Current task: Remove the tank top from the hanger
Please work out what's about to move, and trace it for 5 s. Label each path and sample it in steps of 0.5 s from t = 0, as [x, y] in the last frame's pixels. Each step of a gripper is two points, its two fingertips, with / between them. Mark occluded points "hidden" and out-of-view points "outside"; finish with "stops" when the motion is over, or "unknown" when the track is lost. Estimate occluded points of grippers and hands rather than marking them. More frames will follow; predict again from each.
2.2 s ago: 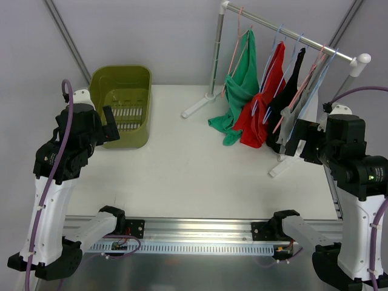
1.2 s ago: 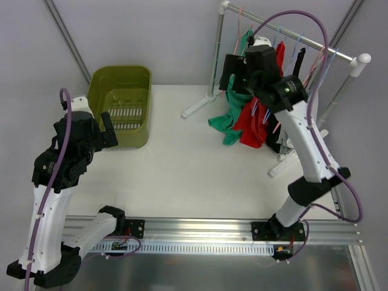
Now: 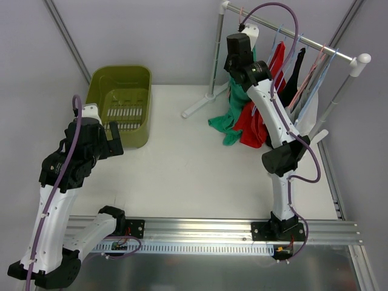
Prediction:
green tank top: [239, 95] [239, 94] [237, 93] [228, 101] [225, 127] [224, 145] [223, 147] [219, 148] [215, 156] [214, 166] [211, 173]
pink wire hanger: [240, 55] [241, 53] [242, 51] [229, 82] [236, 109] [242, 124] [240, 128] [240, 127] [230, 96] [212, 53] [213, 53]
red tank top: [261, 103] [261, 103] [261, 104] [260, 105] [254, 106] [250, 107] [250, 108] [250, 110] [250, 112] stops
robot's left gripper: [90, 147]/[118, 143] [90, 148]/[118, 144] [90, 150]/[118, 146] [96, 145]/[123, 141] [144, 100]/[167, 104] [202, 92]/[218, 100] [207, 95]/[208, 95] [157, 84]/[158, 84] [193, 136]/[194, 137] [169, 180]/[170, 180] [171, 175]/[174, 177]
robot's right gripper: [233, 62]/[235, 63] [233, 61]/[234, 61] [238, 53]/[238, 53] [225, 87]/[226, 87] [238, 128]/[239, 128] [245, 140]/[245, 140] [243, 138]/[243, 138] [248, 149]/[249, 148] [238, 123]/[238, 122] [222, 72]/[223, 71] [208, 78]/[208, 77]

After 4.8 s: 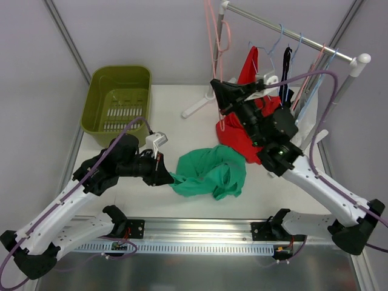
green tank top: [210, 172] [209, 175] [208, 178] [207, 179] [207, 179] [207, 179] [201, 184] [188, 158] [146, 101] [113, 90] [116, 97]
pink wire hanger: [218, 53] [223, 52] [239, 50] [237, 50] [233, 53] [233, 51] [233, 49] [233, 50] stops
robot's left gripper: [173, 179]/[174, 180] [155, 168]/[173, 176] [145, 162]/[166, 168] [140, 166]/[161, 172] [151, 159]/[172, 164] [198, 155]/[218, 163] [216, 178]/[222, 182] [195, 154]/[196, 155] [134, 70]/[136, 70] [94, 53]/[95, 52] [114, 88]/[122, 81]
robot's right gripper: [212, 80]/[212, 80] [235, 94]/[235, 94] [238, 66]/[238, 66] [228, 59]/[229, 59] [219, 64]/[238, 74] [259, 107]/[279, 115] [269, 144]/[289, 148] [267, 139]/[288, 143] [259, 131]/[279, 134] [251, 136]/[270, 138] [247, 139]/[266, 142]

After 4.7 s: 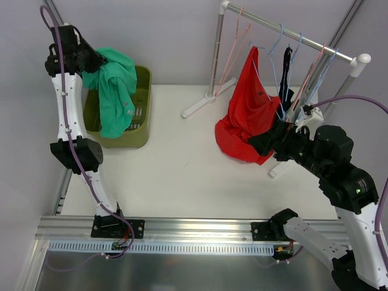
green tank top: [113, 91] [118, 102] [122, 111] stops
red tank top: [248, 115] [248, 115] [248, 115] [247, 116] [246, 117] [247, 112] [248, 116] [244, 129] [236, 139] [228, 149] [232, 158]
blue wire hanger: [268, 73] [268, 73] [268, 73] [267, 73] [266, 73] [270, 69] [277, 90] [273, 118] [262, 132] [250, 145] [266, 105]
black tank top: [282, 106] [282, 106] [282, 106] [281, 107] [280, 109] [279, 110] [279, 109] [278, 108] [276, 111] [273, 113] [273, 113]
robot's left gripper: [105, 62]/[105, 61] [115, 97]/[132, 86] [101, 120]/[125, 112] [112, 150]/[135, 146] [118, 149]/[141, 147] [123, 150]/[145, 148] [144, 128]/[164, 128] [200, 85]/[220, 96] [230, 88]/[233, 91] [192, 83]/[193, 83] [193, 127]/[193, 127]
robot's right gripper: [249, 138]/[267, 141] [244, 137]/[263, 140] [251, 92]/[275, 92] [262, 84]/[279, 82] [266, 83]/[267, 83] [266, 75]/[266, 75] [272, 101]/[272, 101] [275, 147]/[275, 147] [274, 160]/[274, 160] [262, 169]/[262, 169] [263, 149]/[263, 149]

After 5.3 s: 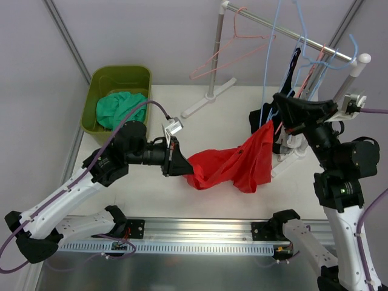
red tank top: [236, 163] [218, 173] [203, 177] [202, 177] [202, 177] [202, 177] [202, 177] [202, 177] [203, 178] [199, 162] [161, 126]
blue wire hanger: [290, 55] [316, 55] [267, 96] [258, 71] [254, 65] [251, 64] [253, 65] [258, 65] stops
robot's left gripper: [196, 170]/[196, 170] [155, 161]/[155, 161] [123, 151]/[145, 148] [134, 159]/[158, 161] [139, 165]/[161, 170] [160, 160]/[181, 167] [180, 162]/[200, 169] [199, 168]/[217, 178] [209, 180]/[221, 187] [199, 173]/[200, 174] [149, 63]/[150, 63]
robot's right gripper: [276, 93]/[276, 93] [299, 90]/[299, 90] [258, 110]/[258, 110] [247, 74]/[247, 74] [249, 75]/[249, 75] [236, 76]/[243, 79] [228, 79]/[246, 87] [240, 97]/[258, 102] [254, 141]/[268, 131] [255, 140]/[270, 130] [255, 135]/[273, 127]

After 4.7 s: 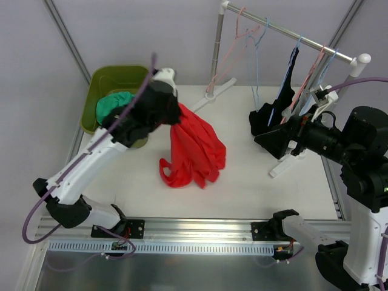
red tank top: [194, 147] [131, 107] [107, 97] [119, 105] [120, 108] stops
black tank top: [273, 113] [273, 113] [273, 113] [273, 113] [273, 113] [273, 113] [273, 113] [272, 113] [259, 116] [261, 121] [256, 149]
blue wire hanger: [285, 81] [285, 81] [285, 81] [285, 81] [285, 81] [285, 81] [285, 81] [284, 78] [259, 76] [268, 101] [272, 138]
robot's left gripper: [179, 112]/[180, 112] [94, 41]/[95, 40] [107, 66]/[108, 66] [137, 85]/[138, 85] [119, 106]/[135, 96] [127, 104]/[149, 98] [131, 138]/[152, 134] [133, 139]/[153, 135] [138, 138]/[157, 135] [151, 127]/[169, 127] [202, 91]/[218, 106]
robot's right gripper: [256, 137]/[273, 128] [253, 135]/[270, 129] [247, 142]/[263, 140] [248, 122]/[262, 122] [244, 102]/[259, 105] [273, 80]/[294, 86] [281, 83]/[283, 84] [282, 78]/[282, 78] [256, 81]/[256, 81] [273, 100]/[273, 100] [273, 169]/[273, 169]

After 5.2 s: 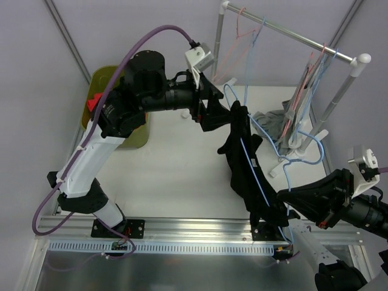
black tank top: [250, 171] [241, 168] [231, 158] [225, 155] [220, 155] [231, 168] [234, 170] [232, 158] [236, 159] [251, 163] [253, 158]
blue wire hanger: [270, 159] [266, 149] [252, 152] [247, 160] [237, 156] [241, 154] [234, 141] [234, 145] [257, 127] [276, 76] [268, 54]
robot's left gripper: [224, 95]/[237, 117] [239, 107]/[240, 107] [199, 91]/[199, 91] [182, 96]/[183, 96] [170, 86]/[171, 86] [189, 109]/[190, 109] [186, 140]/[186, 140] [176, 104]/[176, 104] [179, 115]/[179, 114] [212, 148]/[213, 148] [221, 203]/[222, 204]
robot's right gripper: [279, 191]/[279, 191] [273, 176]/[273, 176] [261, 169]/[261, 169] [260, 182]/[260, 182] [250, 173]/[250, 173] [257, 163]/[257, 163] [251, 126]/[251, 126] [253, 139]/[253, 139] [277, 124]/[277, 124] [296, 81]/[296, 81] [282, 58]/[282, 58]

